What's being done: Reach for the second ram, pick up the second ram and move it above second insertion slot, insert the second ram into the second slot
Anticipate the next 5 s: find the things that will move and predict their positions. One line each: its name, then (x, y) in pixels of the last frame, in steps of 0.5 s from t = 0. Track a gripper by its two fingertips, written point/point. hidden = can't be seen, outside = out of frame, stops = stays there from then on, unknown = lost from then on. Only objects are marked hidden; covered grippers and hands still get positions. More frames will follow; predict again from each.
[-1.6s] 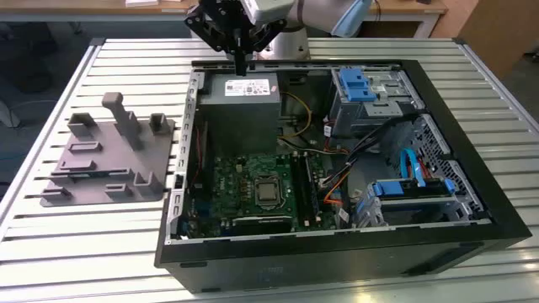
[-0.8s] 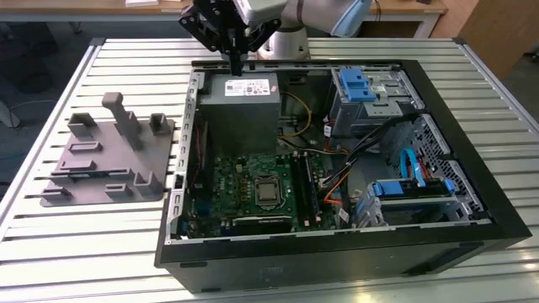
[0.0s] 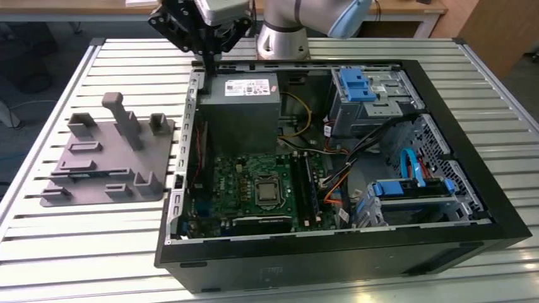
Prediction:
gripper: (214, 75)/(214, 75) (199, 75)/(199, 75) (184, 76)/(184, 76) (168, 76)/(168, 76) (157, 77)/(157, 77) (149, 77)/(149, 77) (143, 77)/(143, 77) (132, 78)/(132, 78) (121, 79)/(121, 79) (116, 83)/(116, 83) (109, 87)/(109, 87)

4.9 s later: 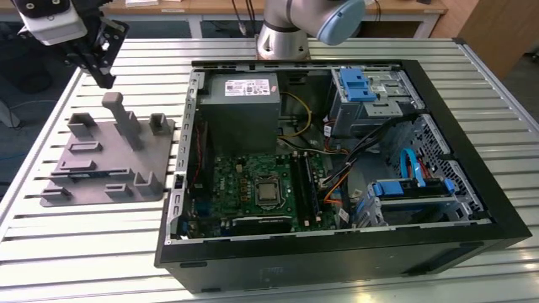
gripper: (110, 87)/(110, 87) (104, 90)/(104, 90) (100, 92)/(100, 92) (95, 98)/(95, 98) (94, 103)/(94, 103) (94, 106)/(94, 106) (94, 110)/(94, 110) (94, 113)/(94, 113) (95, 116)/(95, 116) (96, 119)/(96, 119) (97, 123)/(96, 123)

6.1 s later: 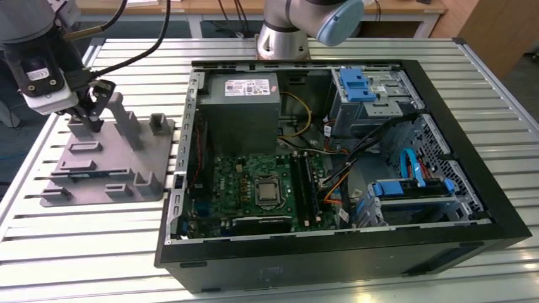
gripper: (98, 130)/(98, 130) (99, 133)/(99, 133) (100, 135)/(100, 135) (101, 138)/(101, 138) (103, 141)/(102, 141) (103, 144)/(103, 144) (104, 146)/(104, 146) (105, 148)/(105, 148) (106, 151)/(106, 151) (108, 153)/(107, 153) (109, 156)/(109, 156)

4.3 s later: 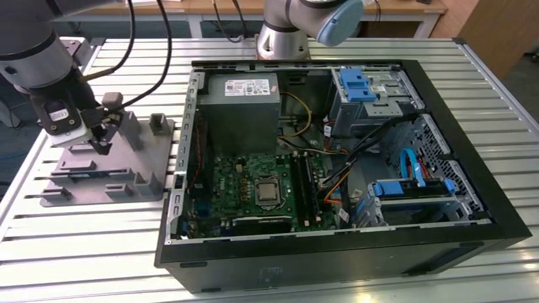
gripper: (107, 152)/(107, 152) (109, 155)/(108, 155) (110, 158)/(110, 158) (105, 159)/(105, 159) (95, 160)/(94, 160) (93, 164)/(92, 164) (91, 168)/(91, 168) stops

